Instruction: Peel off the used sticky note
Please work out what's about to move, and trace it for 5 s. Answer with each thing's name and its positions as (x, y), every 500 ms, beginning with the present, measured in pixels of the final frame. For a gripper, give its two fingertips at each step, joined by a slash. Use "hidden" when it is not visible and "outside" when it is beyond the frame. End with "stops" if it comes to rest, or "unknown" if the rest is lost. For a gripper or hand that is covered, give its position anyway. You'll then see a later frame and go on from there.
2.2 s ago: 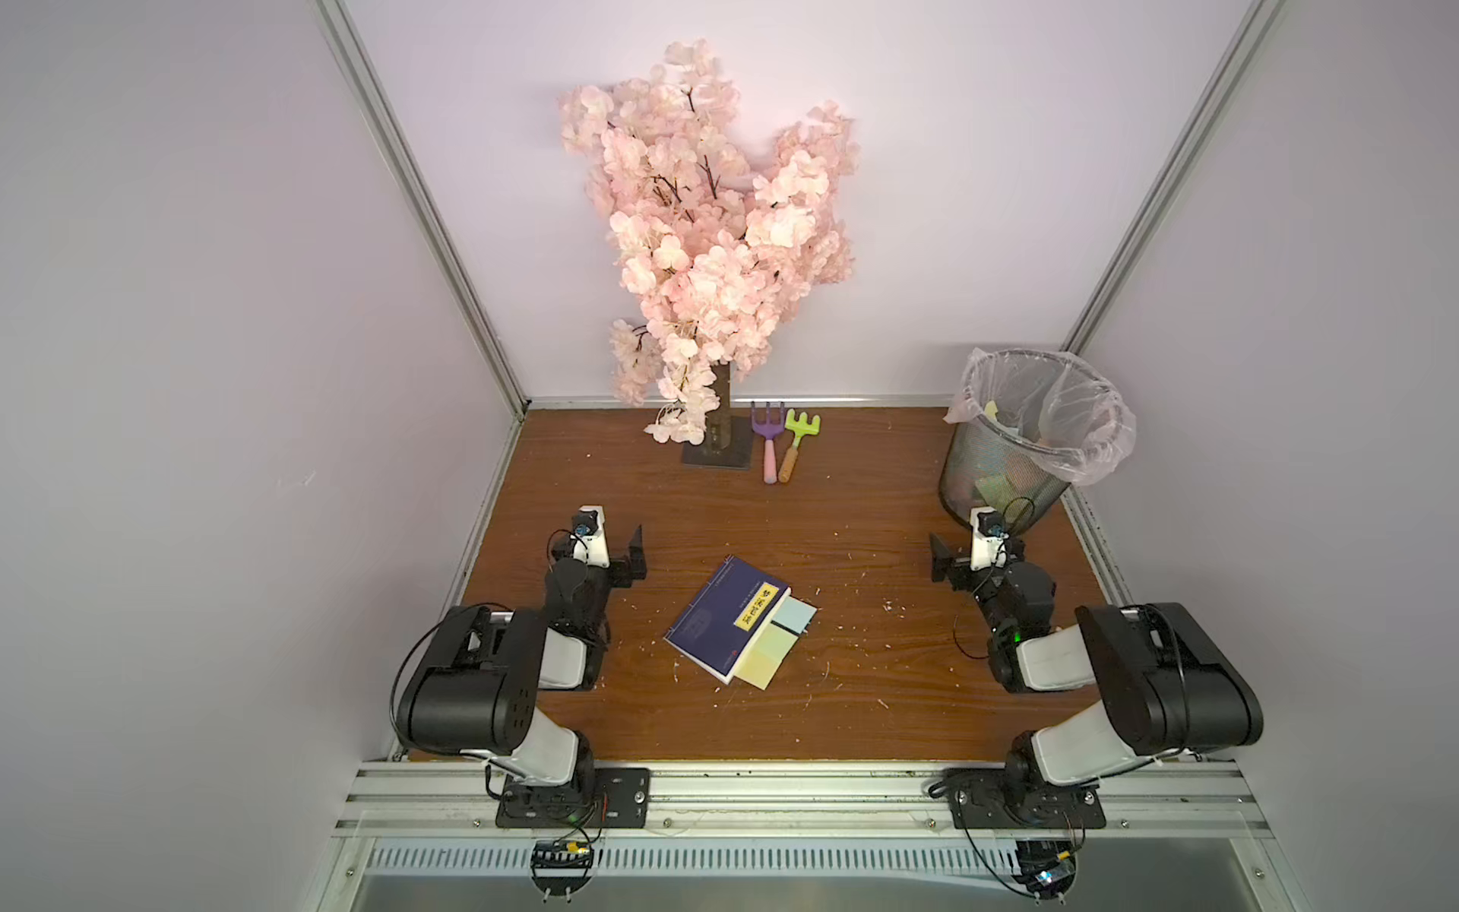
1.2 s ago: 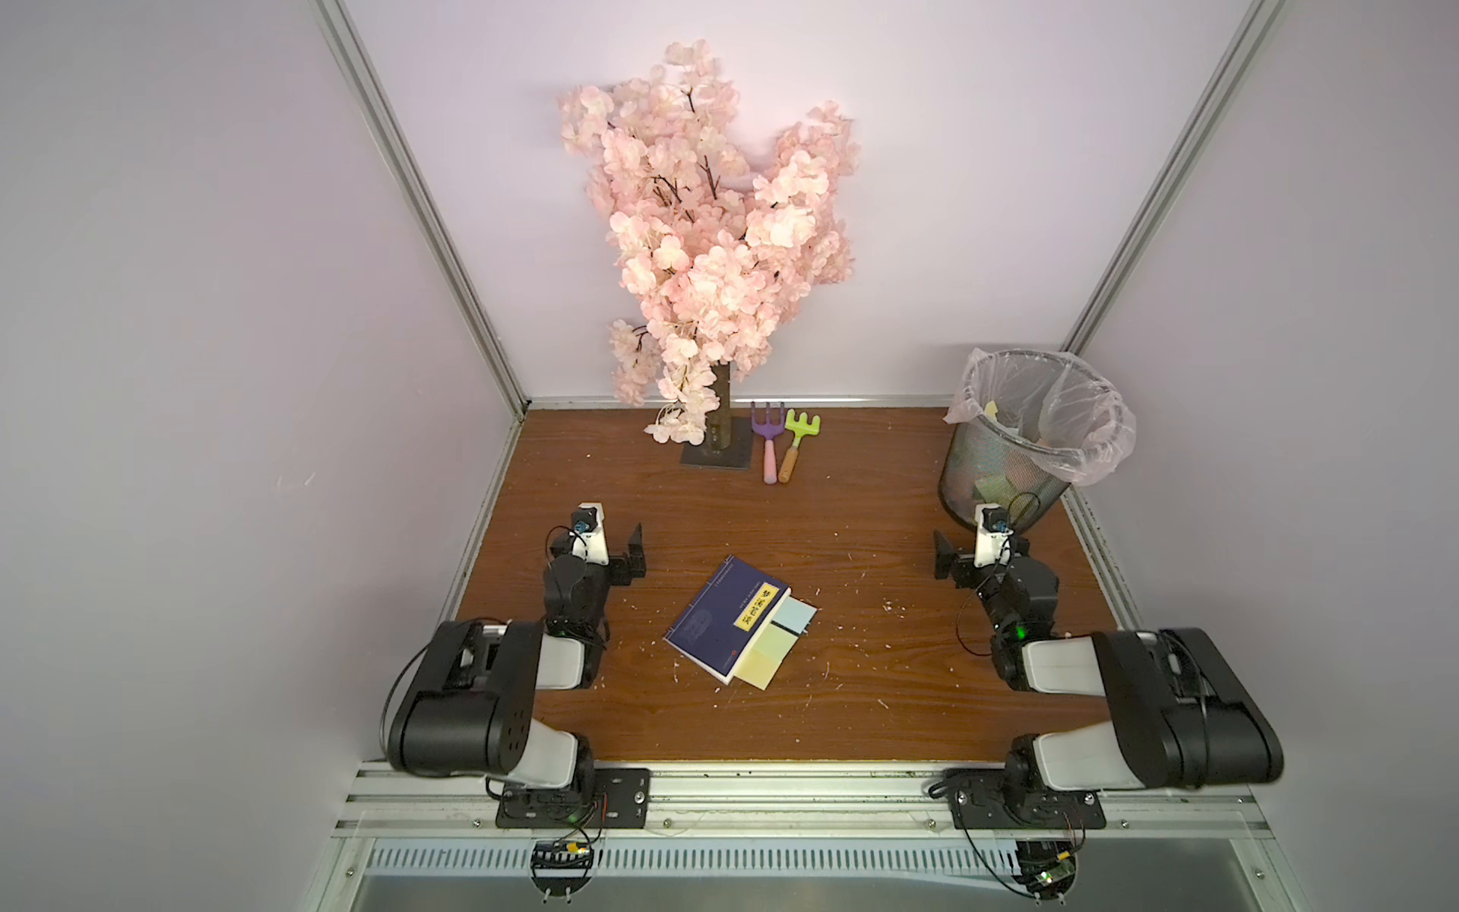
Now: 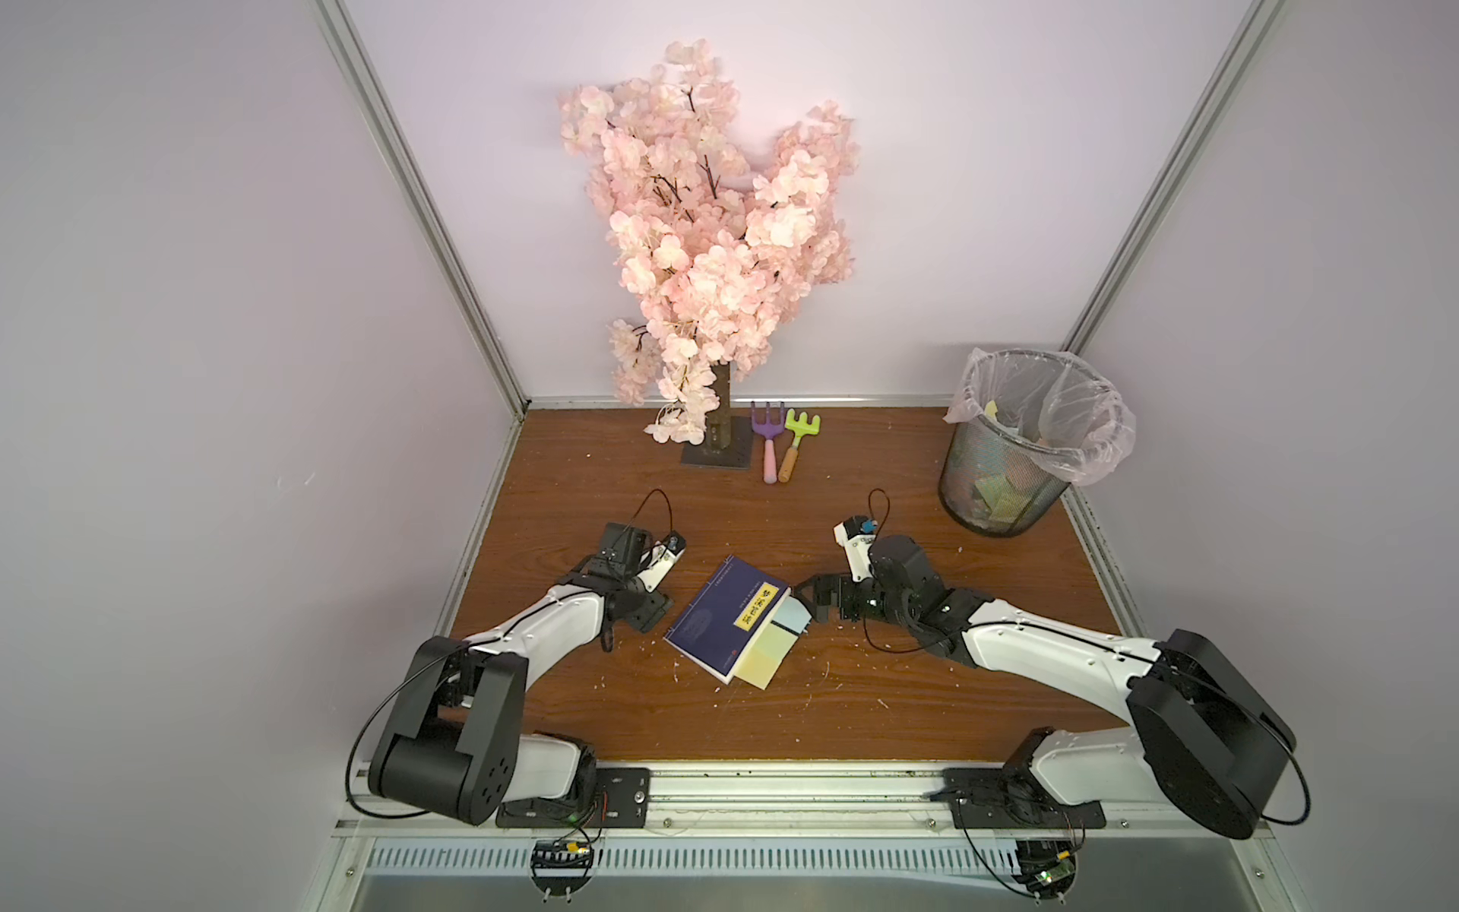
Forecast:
dark blue book: (727, 618) (759, 633) (782, 641) stops
blue sticky note: (791, 613) (823, 614) (834, 609) hidden hidden hidden hidden hidden hidden hidden hidden
green sticky note: (773, 641) (816, 644) (839, 638) stops
left gripper: (668, 602)/(657, 584) (721, 630)/(718, 614) (739, 646)/(739, 625) (741, 641)/(742, 620) (746, 633)/(746, 614) (749, 627)/(749, 608) (750, 623)/(750, 605) (750, 621)/(750, 603) stops

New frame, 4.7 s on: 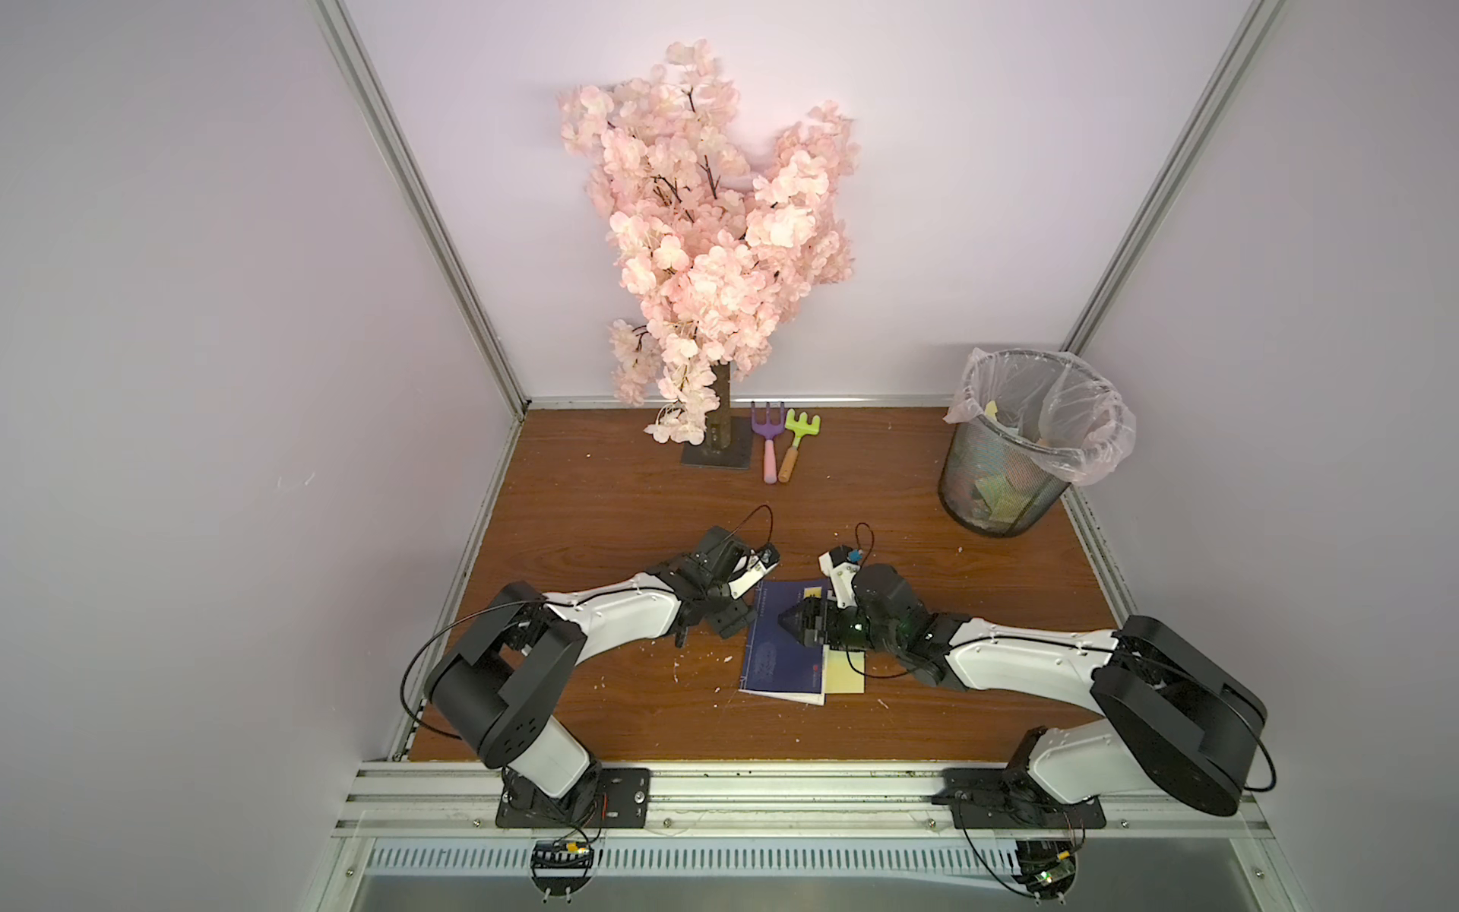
dark blue book: (784, 638) (782, 636) (797, 608) (802, 595) (802, 591) (802, 589) (801, 589) (798, 590) (796, 591) (778, 581) (755, 566)
green sticky note: (843, 643) (843, 643) (855, 628) (852, 614) (850, 611) (850, 611) (847, 610) (839, 607) (832, 604) hidden hidden
left gripper: (750, 620)/(750, 602) (739, 611)/(734, 593) (756, 630)/(755, 608) (792, 654)/(790, 624) (810, 653)/(805, 618) (823, 645)/(814, 608) (822, 633)/(811, 599) (804, 618)/(797, 594) (787, 602)/(782, 588) (767, 592)/(763, 582) (709, 572)/(706, 563)
right gripper: (780, 618)/(793, 604) (791, 611)/(798, 602) (810, 584)/(817, 575) (812, 572)/(819, 565) (811, 569)/(818, 562) (810, 568)/(817, 561) (812, 572)/(820, 565) (819, 583)/(828, 573) (825, 593)/(837, 581) (782, 599)/(793, 587) (769, 600)/(781, 588)

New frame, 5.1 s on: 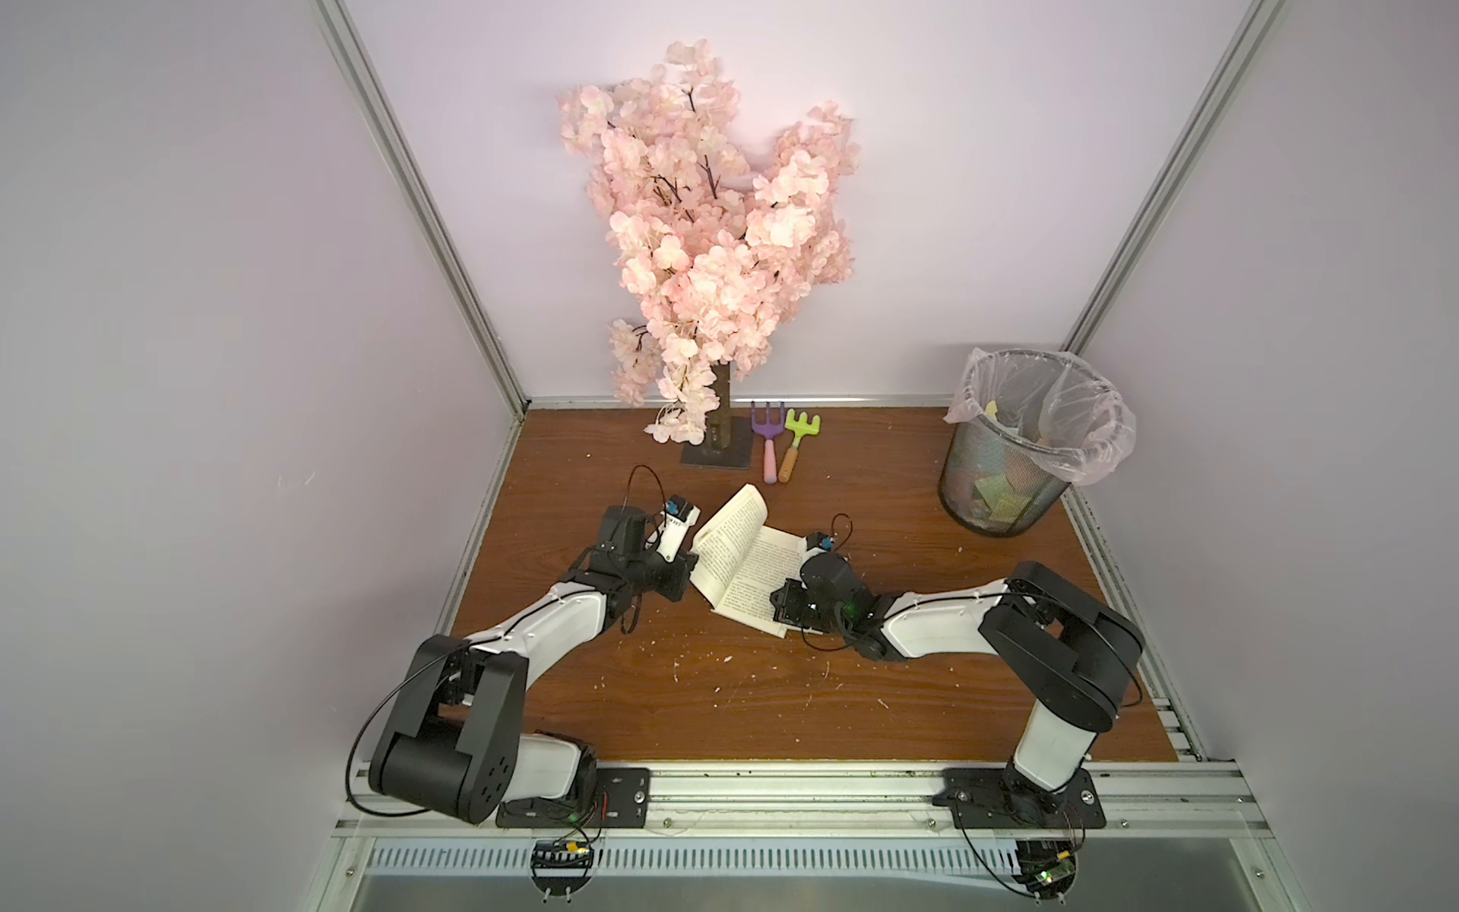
blue sticky note: hidden hidden (821, 583) (821, 581) (821, 581) (837, 577) (880, 484) (1021, 385) hidden hidden hidden
right gripper: (768, 600)/(780, 588) (766, 581)/(777, 570) (804, 576)/(818, 564) (825, 597)/(839, 584) (825, 593)/(832, 586) (848, 588)/(853, 581) (885, 499)/(891, 493) (1001, 419)/(1018, 400) (1019, 402)/(1042, 371) (935, 448)/(957, 426) (816, 538)/(834, 527)

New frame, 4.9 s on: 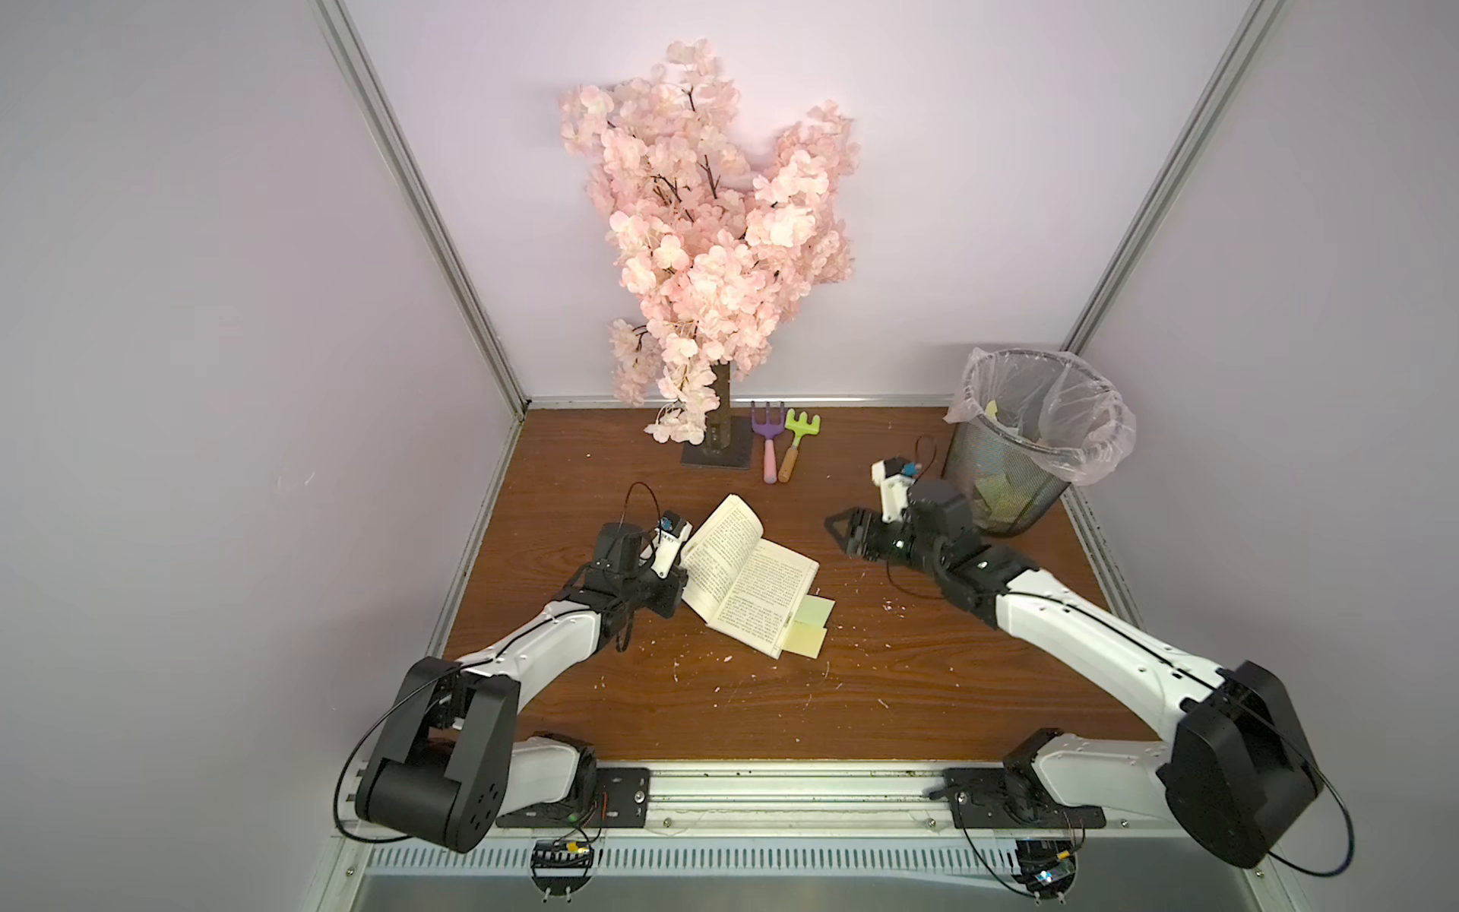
right gripper: (825, 524)/(843, 513) (777, 595)/(798, 581) (770, 597)/(793, 584) (774, 602)/(795, 589) (775, 604)/(796, 591) (768, 600)/(791, 586) (777, 606)/(800, 595) (774, 603)/(797, 591) (770, 594)/(790, 583) (757, 578)/(777, 568) (751, 569)/(773, 560)

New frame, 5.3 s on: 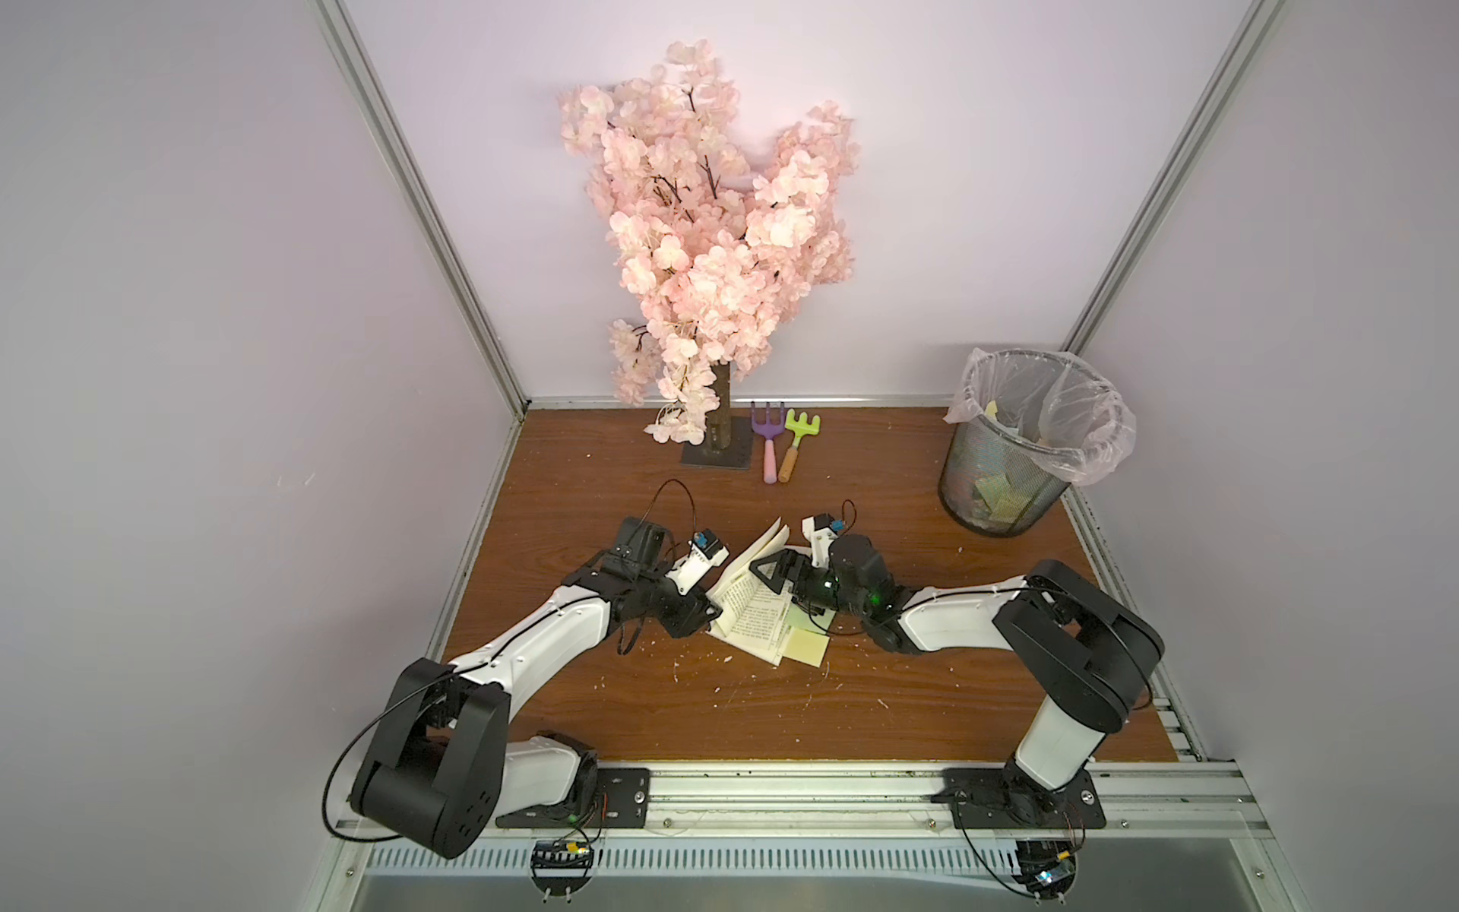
left gripper: (723, 611)/(711, 595) (729, 622)/(711, 596) (730, 624)/(710, 592) (754, 636)/(740, 604) (774, 658)/(766, 613) (782, 665)/(779, 612) (781, 656)/(781, 609) (778, 650)/(778, 612) (769, 629)/(768, 605) (760, 608)/(757, 595) (751, 595)/(746, 584)
right gripper: (750, 565)/(773, 556) (763, 572)/(781, 560) (773, 577)/(787, 565) (776, 577)/(790, 567) (774, 577)/(790, 568) stops

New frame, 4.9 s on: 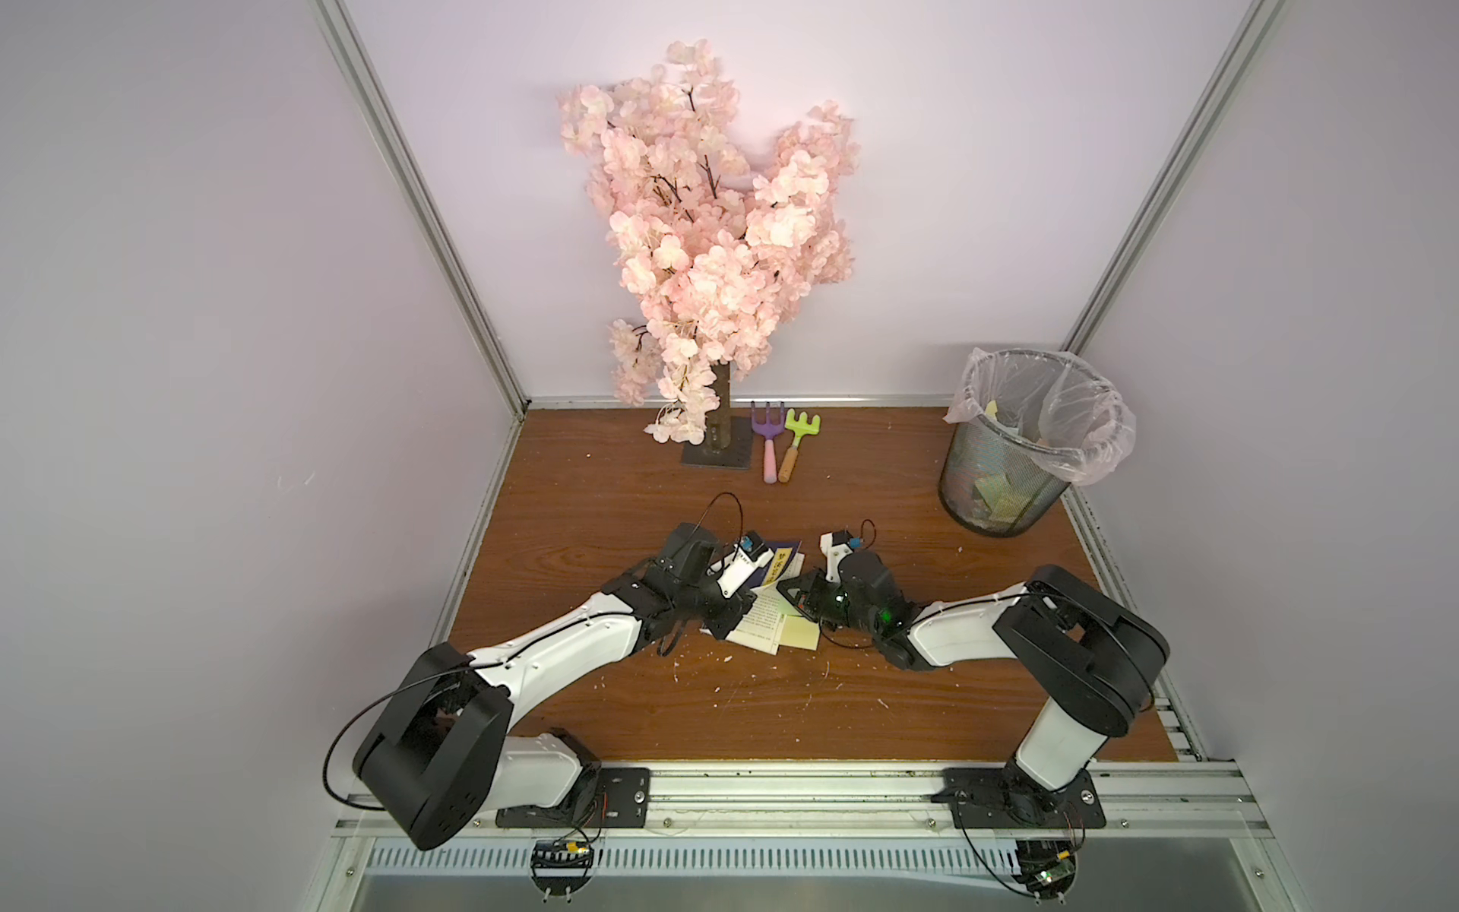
green sticky note: (798, 602) (791, 604) (787, 602) (787, 602) (787, 602) (791, 591) (800, 582) (812, 584) (822, 586) (832, 586) (843, 586)
left gripper: (757, 600)/(752, 588) (734, 581)/(729, 572) (701, 579)/(699, 570) stops
right gripper: (775, 586)/(791, 577) (766, 593)/(780, 586) (760, 584)/(777, 575) (771, 564)/(788, 554) (787, 597)/(801, 585) (790, 589)/(797, 582) (800, 580)/(807, 573) (811, 582)/(818, 575) (818, 584)/(825, 577) (827, 584)/(834, 577) (839, 584)/(846, 577)

